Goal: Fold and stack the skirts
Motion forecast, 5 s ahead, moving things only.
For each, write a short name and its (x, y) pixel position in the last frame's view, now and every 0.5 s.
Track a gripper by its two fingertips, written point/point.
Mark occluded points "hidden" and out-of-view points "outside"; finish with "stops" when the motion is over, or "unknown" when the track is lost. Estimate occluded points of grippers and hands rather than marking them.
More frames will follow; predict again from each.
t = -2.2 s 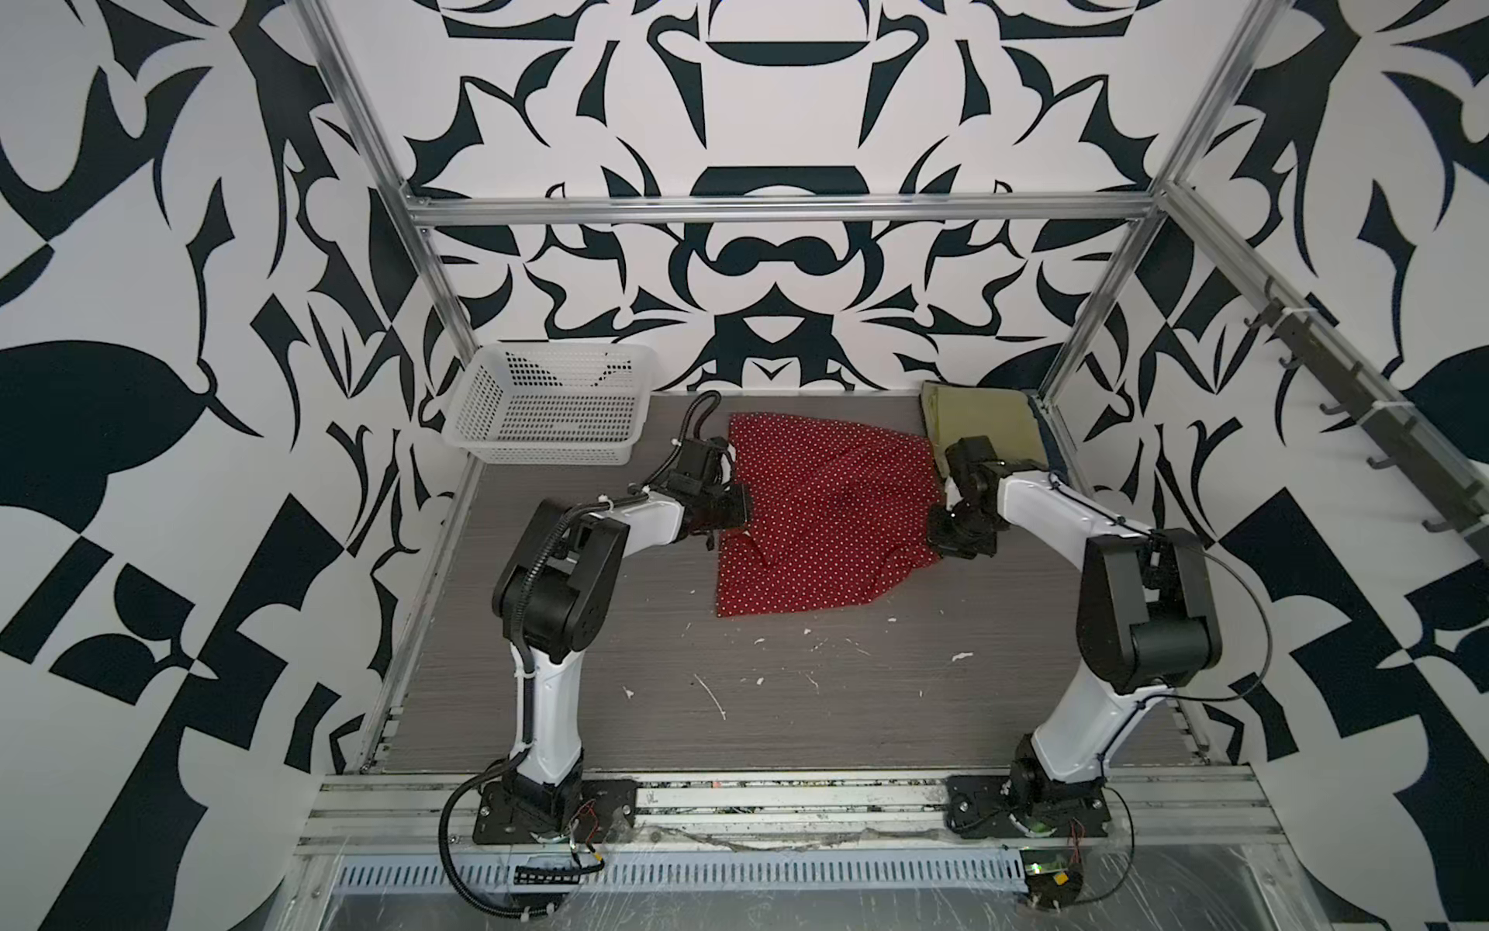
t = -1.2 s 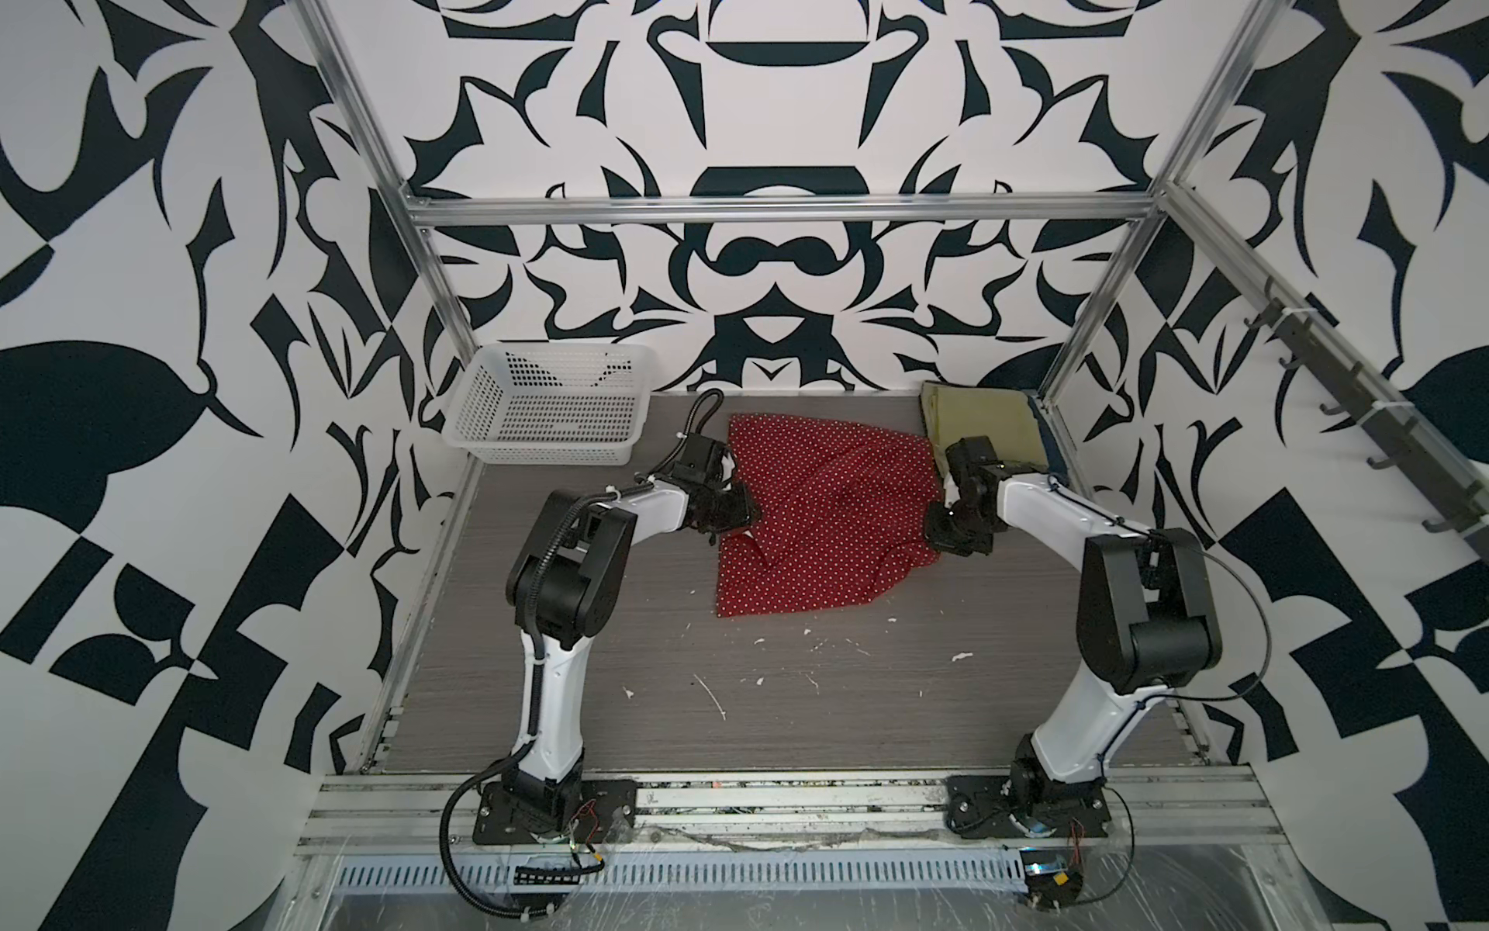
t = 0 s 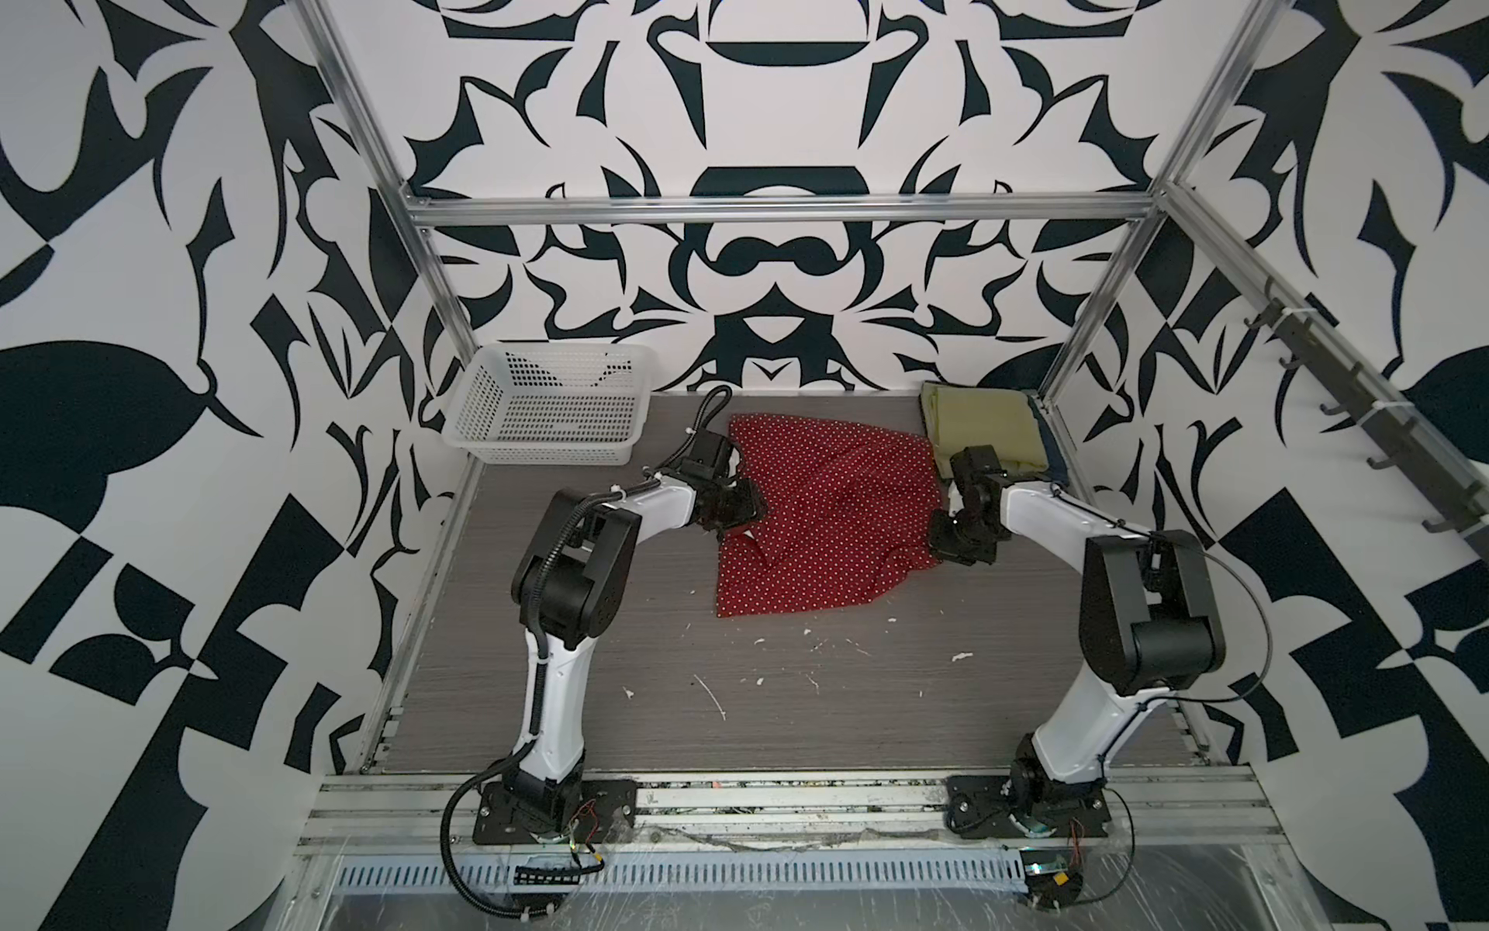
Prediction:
red polka-dot skirt: (824, 512) (824, 512) (805, 502) (768, 482) (768, 482) (768, 482) (782, 498) (796, 510) (801, 492) stops
left gripper: (761, 521)/(761, 505) (756, 499)/(756, 490) (738, 447)/(738, 438) (702, 407)/(701, 395) (690, 485)/(688, 465) (672, 543)/(672, 530) (675, 558)/(674, 546) (684, 575)/(683, 564) (678, 543)/(678, 534) (656, 492)/(656, 482) (632, 442)/(632, 431)
right gripper: (933, 554)/(931, 538) (933, 554)/(931, 538) (933, 554)/(931, 538) (921, 548)/(923, 531) (883, 533)/(895, 515) (861, 522)/(871, 507) (881, 552)/(887, 540) (902, 575)/(905, 566) (922, 540)/(924, 532) (941, 496)/(943, 489) (959, 459)/(961, 452)

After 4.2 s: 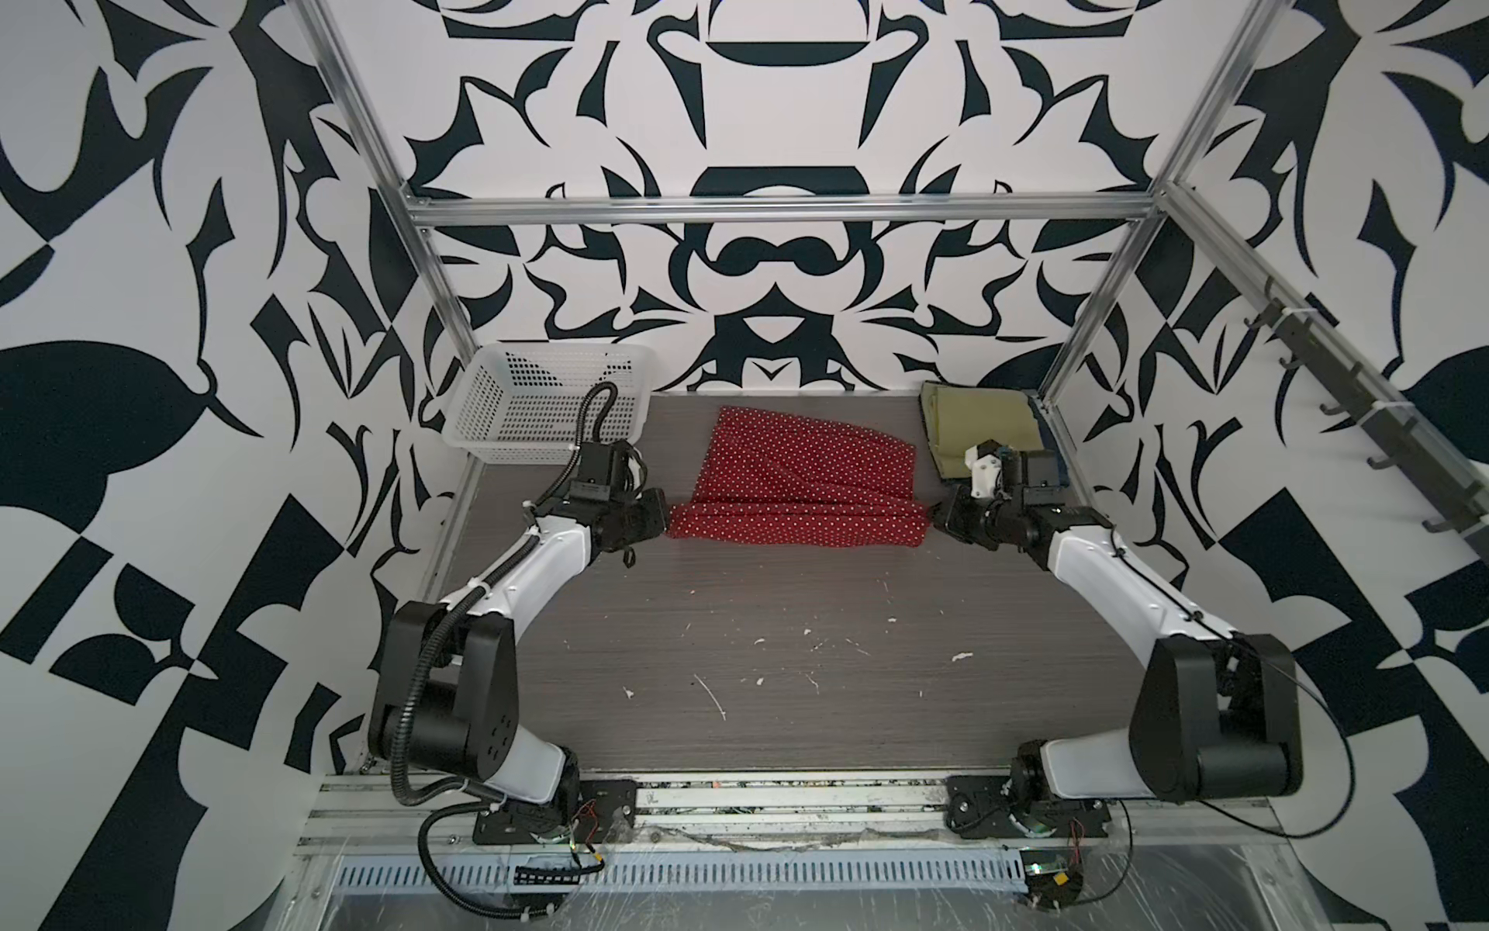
red polka-dot skirt: (803, 482) (799, 487) (795, 493) (793, 488) (785, 381) (790, 430) (789, 503) (789, 503) (789, 504) (792, 516) (796, 528)
left gripper: (670, 521)/(670, 512) (646, 472)/(646, 461) (622, 422)/(622, 411) (630, 394)/(630, 382) (663, 290)/(663, 279) (658, 438)/(658, 429) (664, 576)/(664, 565) (665, 579)/(665, 569) (665, 582)/(665, 573) (658, 586)/(658, 576) (651, 589)/(651, 580)
right gripper: (931, 519)/(933, 512) (948, 481)/(950, 474) (966, 444)/(968, 437) (955, 411)/(957, 404) (923, 329)/(923, 320) (915, 436)/(917, 426) (900, 585)/(925, 567) (891, 586)/(909, 570) (882, 588)/(894, 574) (885, 610)/(895, 597) (889, 632)/(897, 619)

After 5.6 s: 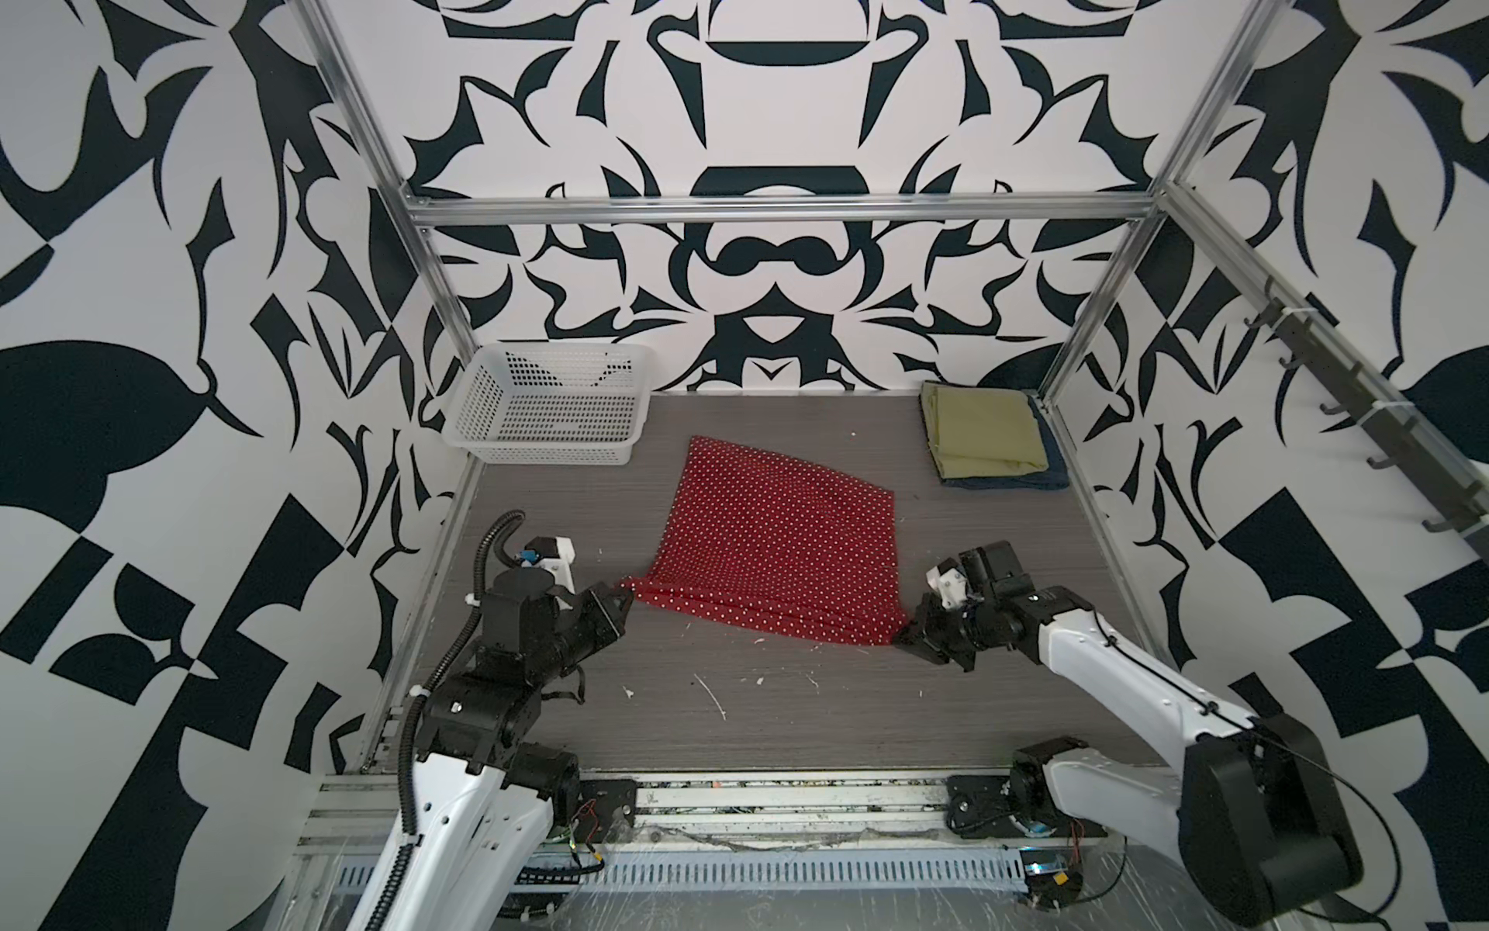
red polka-dot skirt: (779, 545) (775, 524) (775, 507) stops
left gripper: (633, 594)/(630, 587) (655, 499)/(653, 490) (673, 437)/(673, 430) (679, 434)/(679, 425) (676, 416)/(674, 391) (698, 513)/(695, 490) (692, 555)/(689, 540) (710, 523)/(708, 503) (790, 498)/(790, 477) (822, 518)/(822, 497) (836, 522)/(836, 499)
right gripper: (896, 640)/(900, 631) (906, 535)/(909, 528) (902, 490)/(904, 483) (888, 474)/(894, 467) (881, 439)/(901, 425) (864, 519)/(875, 505) (871, 548)/(879, 536) (886, 520)/(898, 504) (887, 505)/(898, 491) (876, 507)/(885, 497) (882, 512)/(890, 503)

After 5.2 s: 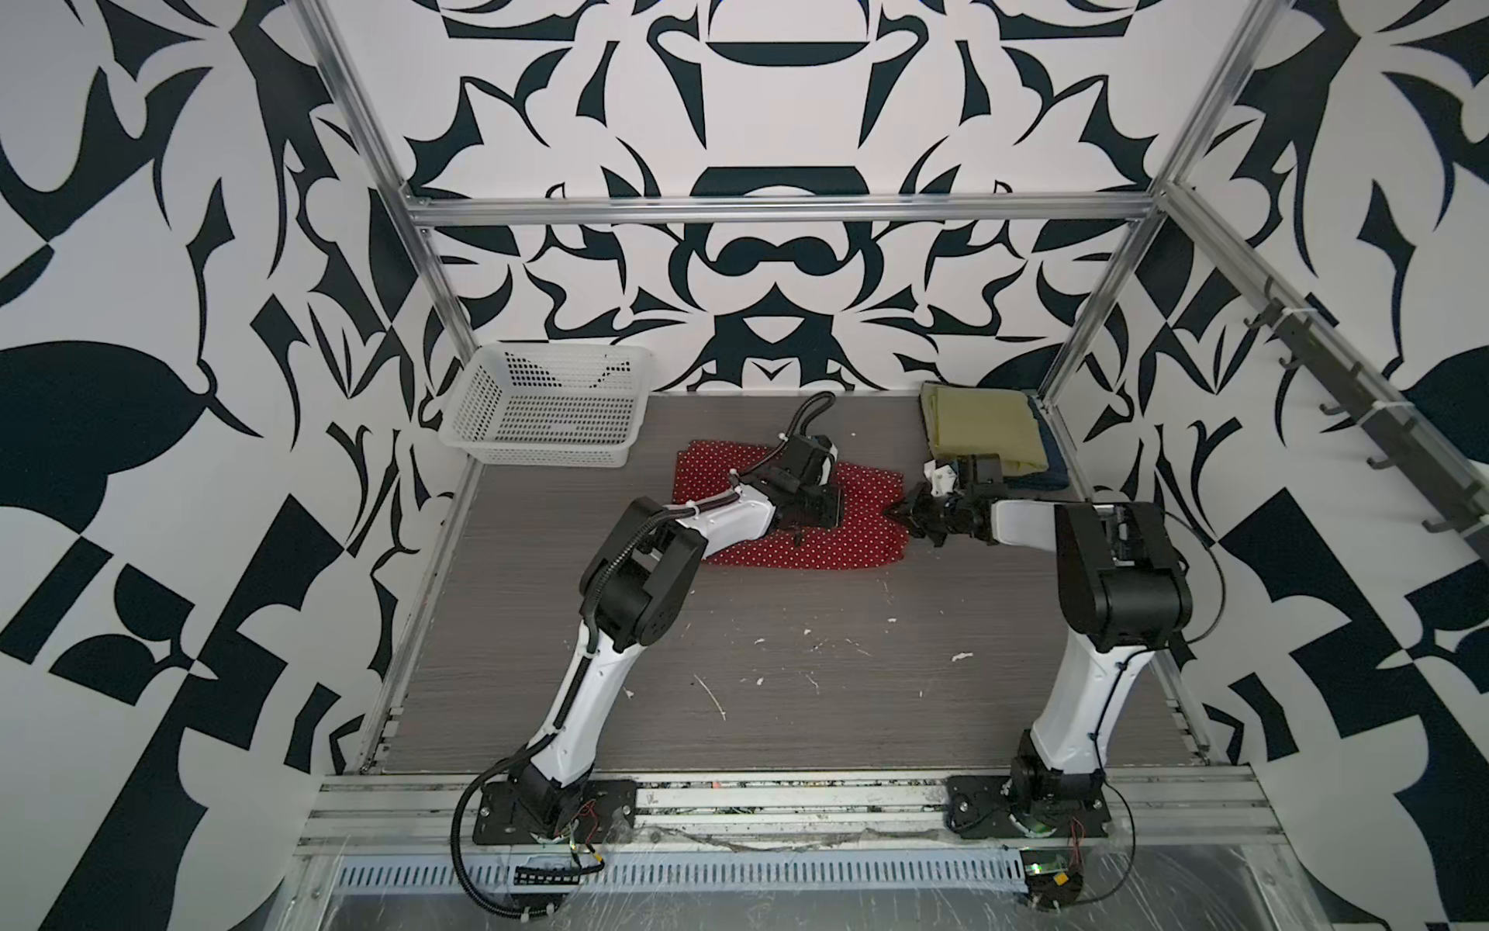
red polka-dot skirt: (786, 507) (799, 508) (838, 512) (840, 510) (819, 507) (807, 509) (799, 508) stops
left gripper: (840, 524)/(840, 500) (819, 538)/(821, 516) (801, 527)/(803, 504) (809, 529)/(810, 508) (764, 506)/(762, 485) (755, 530)/(752, 511) (758, 538)/(756, 519) (762, 538)/(760, 519) (719, 501)/(716, 478) (759, 523)/(757, 501) (769, 514)/(766, 495)
right gripper: (884, 514)/(891, 505) (894, 512)/(901, 503) (931, 491)/(934, 482) (900, 474)/(902, 465) (846, 454)/(848, 445) (813, 464)/(815, 455) (775, 477)/(778, 468) (747, 476)/(750, 465) (777, 436)/(793, 419) (812, 504)/(825, 485) (818, 510)/(829, 493)

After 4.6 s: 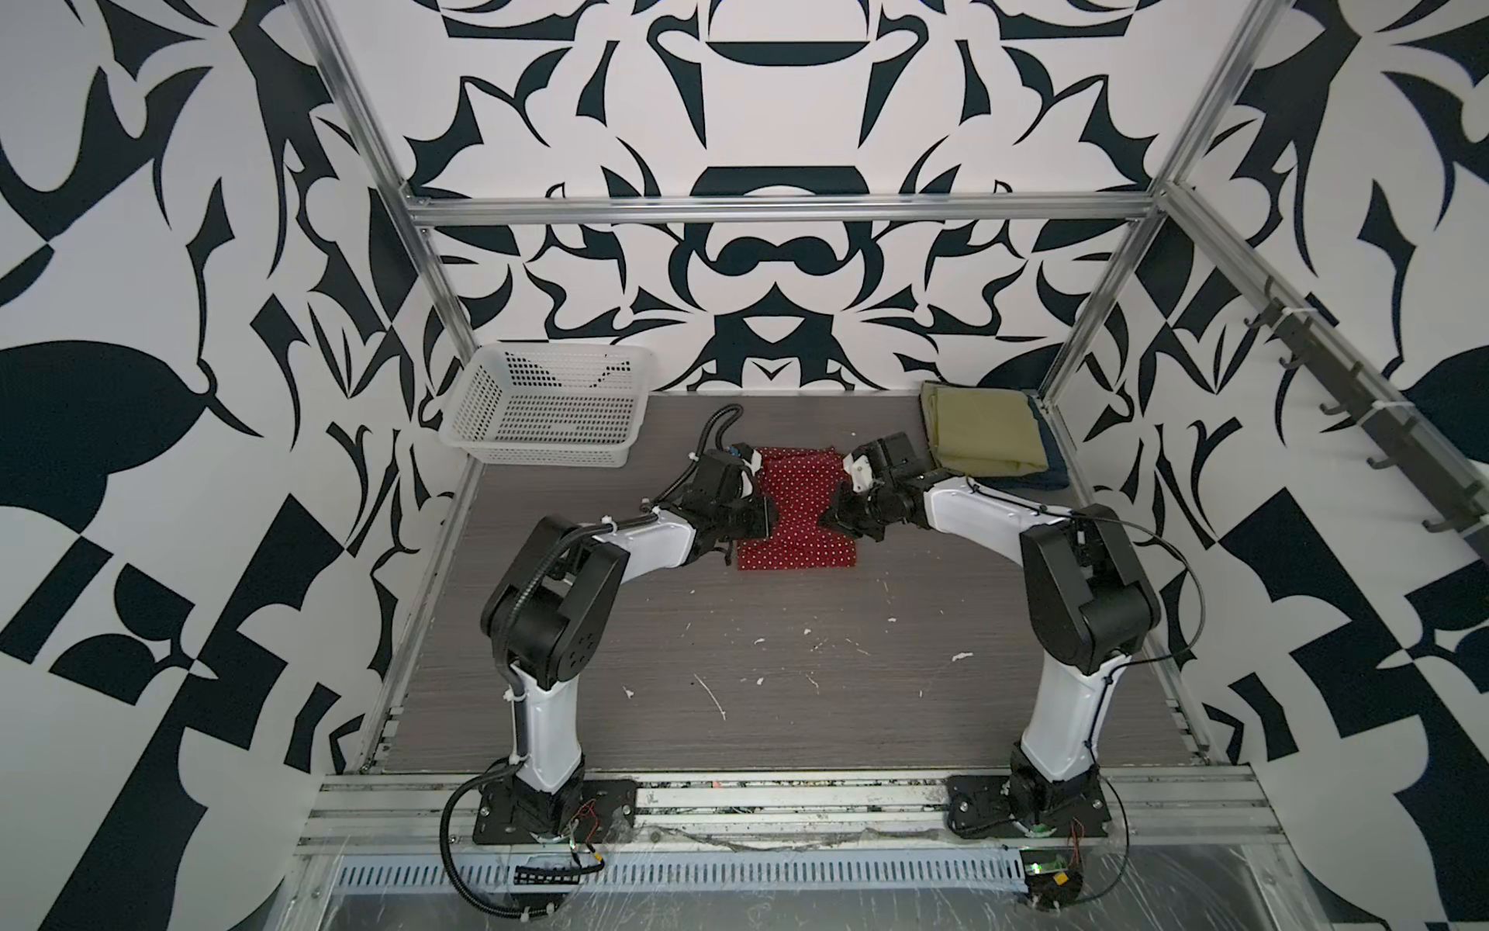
red polka-dot skirt: (793, 507) (792, 507) (790, 506) (789, 505) (789, 505) (789, 505) (786, 505) (863, 449) (926, 406) (938, 411) (950, 415)
left gripper: (772, 531)/(770, 510) (768, 510)/(765, 492) (763, 490)/(760, 474) (754, 470)/(751, 454) (735, 486)/(733, 465) (749, 540)/(747, 521) (749, 540)/(747, 521) (739, 539)/(739, 512) stops
right gripper: (819, 524)/(831, 505) (818, 507)/(829, 490) (817, 490)/(827, 476) (817, 470)/(826, 459) (833, 470)/(849, 452) (835, 507)/(852, 491) (817, 505)/(831, 496) (881, 430)/(890, 419) (937, 372)/(941, 360) (955, 380)/(960, 368) (970, 384)/(975, 373)

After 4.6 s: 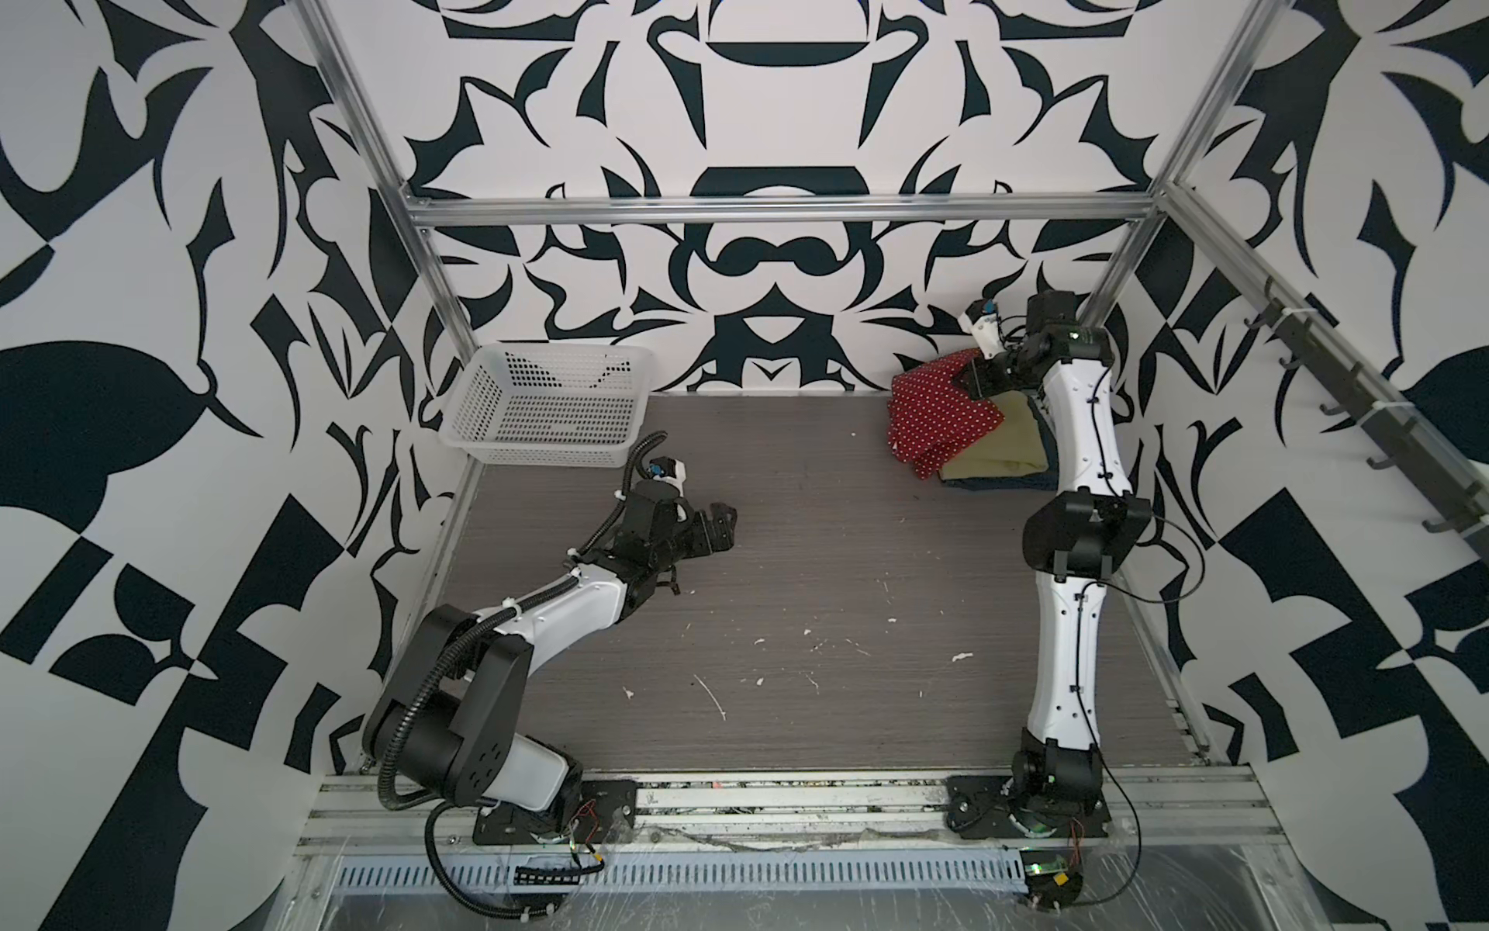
red polka-dot skirt: (940, 412) (953, 415) (966, 419) stops
left gripper: (731, 542)/(733, 510) (731, 541)/(734, 509) (732, 541)/(735, 508) (733, 539)/(735, 506) (733, 532)/(735, 500) (733, 528)/(735, 496) (732, 524)/(733, 490) (700, 519)/(693, 477) (619, 531)/(584, 477) (614, 561)/(605, 528) (619, 575)/(612, 540)
right gripper: (959, 382)/(963, 370) (973, 385)/(977, 373) (987, 388)/(991, 377) (996, 389)/(1002, 378) (984, 377)/(998, 372) (990, 383)/(1009, 378) (1020, 412)/(1033, 394) (1015, 452)/(1013, 416) (959, 561)/(961, 519) (940, 575)/(945, 540) (931, 561)/(935, 526)

